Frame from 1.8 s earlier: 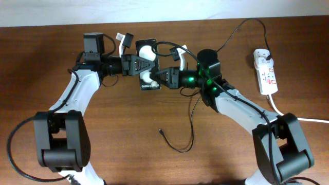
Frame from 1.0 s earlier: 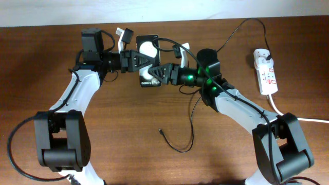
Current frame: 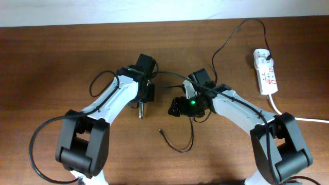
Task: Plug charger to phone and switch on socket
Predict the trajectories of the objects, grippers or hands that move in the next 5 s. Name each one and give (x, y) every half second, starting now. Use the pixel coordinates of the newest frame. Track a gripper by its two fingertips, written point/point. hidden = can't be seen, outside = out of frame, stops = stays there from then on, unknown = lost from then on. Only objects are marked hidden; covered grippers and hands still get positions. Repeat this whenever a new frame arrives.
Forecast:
black smartphone: (142, 100) (141, 104) (137, 96) (133, 83) (138, 83) (137, 83) (137, 83) (132, 81) (130, 79) stops
black charger cable: (215, 81) (215, 81) (215, 81) (215, 81) (215, 81) (215, 81) (215, 81) (214, 81) (207, 76) (204, 73) (204, 73)
robot's left gripper: (144, 98)/(144, 98) (143, 101)/(144, 101) (139, 95)/(140, 95) (137, 81)/(137, 81) (141, 81)/(141, 81) (141, 81)/(141, 81) (141, 81)/(141, 81) (136, 80)/(137, 80) (133, 77)/(133, 77) stops
robot's right gripper: (169, 112)/(184, 113) (169, 112)/(184, 113) (171, 115)/(186, 114) (168, 128)/(186, 122) (161, 140)/(172, 132) (164, 136)/(168, 134) (163, 140)/(167, 138) (158, 136)/(158, 136) (128, 109)/(128, 109) (136, 111)/(136, 111) (136, 108)/(136, 108)

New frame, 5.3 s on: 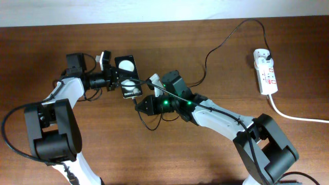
black smartphone: (128, 77) (128, 75) (130, 73) (134, 80) (139, 88) (143, 92) stops
black charger cable: (204, 73) (204, 73) (204, 72) (204, 75) (205, 78) stops
robot's left gripper: (133, 75)/(133, 74) (134, 74)/(134, 74) (135, 72)/(135, 72) (137, 77)/(137, 77) (144, 90)/(145, 89) (139, 93)/(147, 89) (138, 93)/(149, 87) (129, 91)/(145, 82) (124, 91)/(141, 81) stops
robot's right gripper: (136, 107)/(137, 107) (137, 106)/(137, 106) (136, 102)/(136, 102) (141, 103)/(153, 102) (178, 118)/(200, 119) (179, 117)/(201, 119) (179, 117)/(201, 119) (179, 117)/(201, 119) (179, 111)/(202, 114) (258, 75)/(281, 91) (273, 72)/(290, 89)

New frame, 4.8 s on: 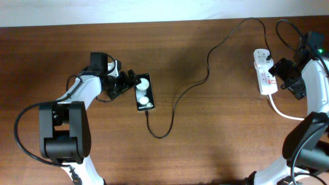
robot's left gripper: (124, 91)/(140, 81) (124, 91)/(140, 81) (124, 91)/(140, 81) (124, 91)/(140, 81) (124, 91)/(140, 81) (124, 91)/(140, 81) (124, 91)/(140, 81) (124, 91)/(140, 81) (120, 84)/(138, 75) (109, 62)/(130, 56) (111, 78)/(131, 70)
robot's right gripper: (275, 75)/(294, 93) (271, 71)/(286, 88) (274, 70)/(288, 87) (272, 70)/(287, 88) (265, 72)/(281, 88) (259, 77)/(281, 85) stops

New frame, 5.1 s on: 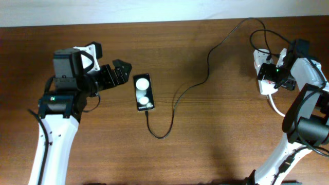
robot's left gripper: (110, 74)/(131, 67) (109, 96)/(131, 97) (99, 105)/(124, 113) (96, 112)/(121, 119) (100, 117)/(122, 120) (100, 117)/(122, 120) (113, 118)/(135, 125) (87, 119)/(112, 115) stops

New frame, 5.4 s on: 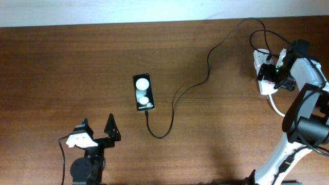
robot's right gripper: (259, 78)/(280, 85) (259, 78)/(280, 85) (259, 78)/(280, 85) (259, 78)/(280, 85) (290, 45)/(320, 54) (299, 41)/outside (279, 41)/(319, 44) (260, 80)/(298, 78) (246, 134)/(279, 131) (251, 148)/(285, 145) (255, 156)/(290, 153)

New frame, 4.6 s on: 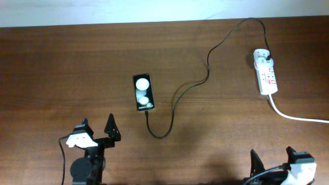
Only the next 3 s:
robot's right gripper: (253, 151)/(287, 148) (255, 156)/(290, 153) (255, 155)/(290, 153) (266, 141)/(305, 138) (273, 116)/(317, 112) (242, 105)/(273, 102) (230, 112)/(257, 110)

